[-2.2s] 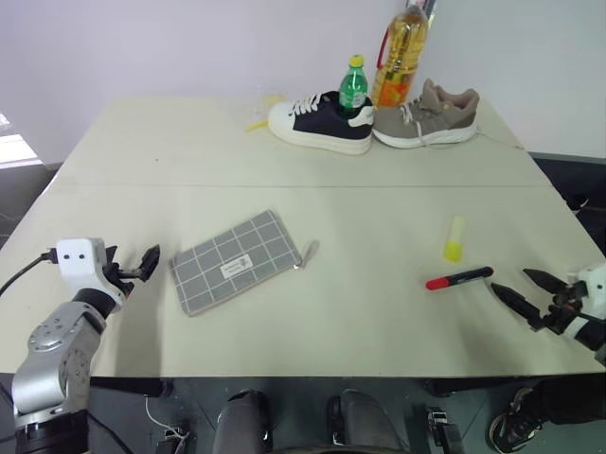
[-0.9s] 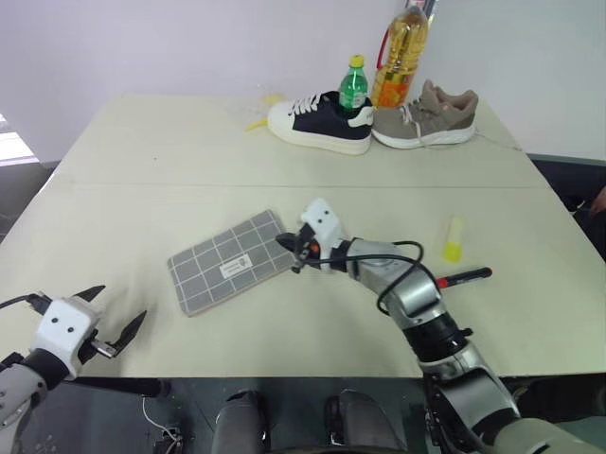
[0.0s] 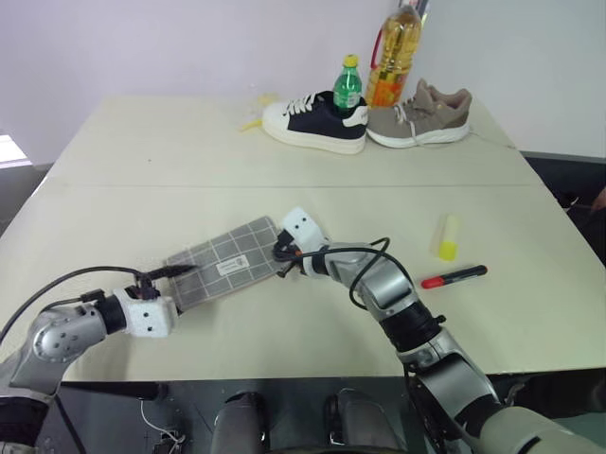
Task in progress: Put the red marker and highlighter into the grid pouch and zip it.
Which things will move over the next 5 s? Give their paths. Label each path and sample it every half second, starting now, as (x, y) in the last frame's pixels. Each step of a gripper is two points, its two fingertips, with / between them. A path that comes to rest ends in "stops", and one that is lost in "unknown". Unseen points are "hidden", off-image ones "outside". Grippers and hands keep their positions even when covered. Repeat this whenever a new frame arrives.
grey grid pouch: (229, 263) (239, 248) (256, 239) (269, 231) (289, 219) (310, 210) stops
yellow highlighter: (450, 237) (447, 236) (447, 236) (447, 236) (447, 236) (448, 236) (452, 237) (455, 238) (437, 215) (394, 215) (368, 215)
left gripper: (200, 267)/(186, 308) (209, 269)/(207, 276) (226, 265)/(226, 273) (244, 262)/(245, 270) (267, 250)/(270, 256) (285, 236)/(289, 239) stops
right gripper: (273, 249)/(278, 243) (285, 230)/(297, 219) (301, 227)/(317, 213) (308, 232)/(319, 221) (302, 235)/(306, 231) (315, 241)/(320, 237) (365, 241)/(370, 235) (415, 241)/(421, 233) (430, 219)/(425, 197) (393, 223)/(396, 205) (371, 226)/(378, 210)

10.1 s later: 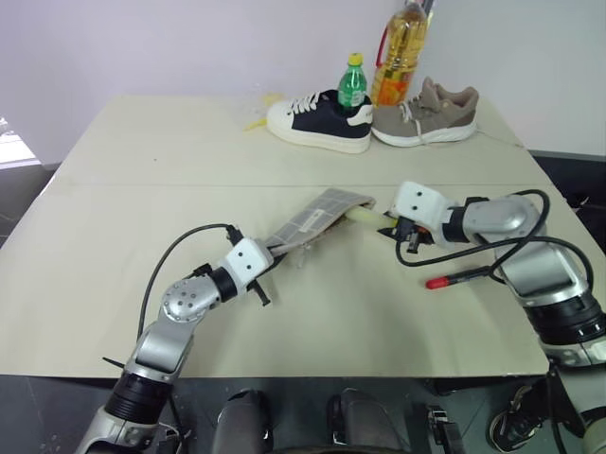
grey grid pouch: (318, 219) (322, 227) (331, 229) (336, 231) (333, 232) (330, 229) (326, 224) (336, 223) (342, 222) (326, 199) (323, 186)
yellow highlighter: (372, 219) (349, 229) (348, 229) hidden hidden hidden hidden hidden hidden hidden hidden
red and black marker: (459, 278) (459, 278) (463, 280) (460, 278) (454, 273) (428, 253) (387, 223) (376, 217) (360, 224) hidden hidden
left gripper: (285, 246)/(289, 252) (288, 248)/(292, 254) (293, 244)/(298, 249) (295, 246)/(300, 249) (293, 248)/(298, 252) (290, 246)/(295, 249) (287, 240)/(292, 243) (298, 242)/(303, 245) (309, 240)/(313, 244) (301, 216)/(305, 218) (298, 205)/(302, 207)
right gripper: (376, 231)/(383, 214) (355, 240)/(351, 220) (366, 235)/(366, 197) (427, 270)/(429, 228) (452, 283)/(456, 263) (426, 257)/(430, 247) (387, 227)/(389, 218) (374, 223)/(371, 214) (347, 230)/(357, 209) (349, 196)/(362, 160) (315, 202)/(333, 180)

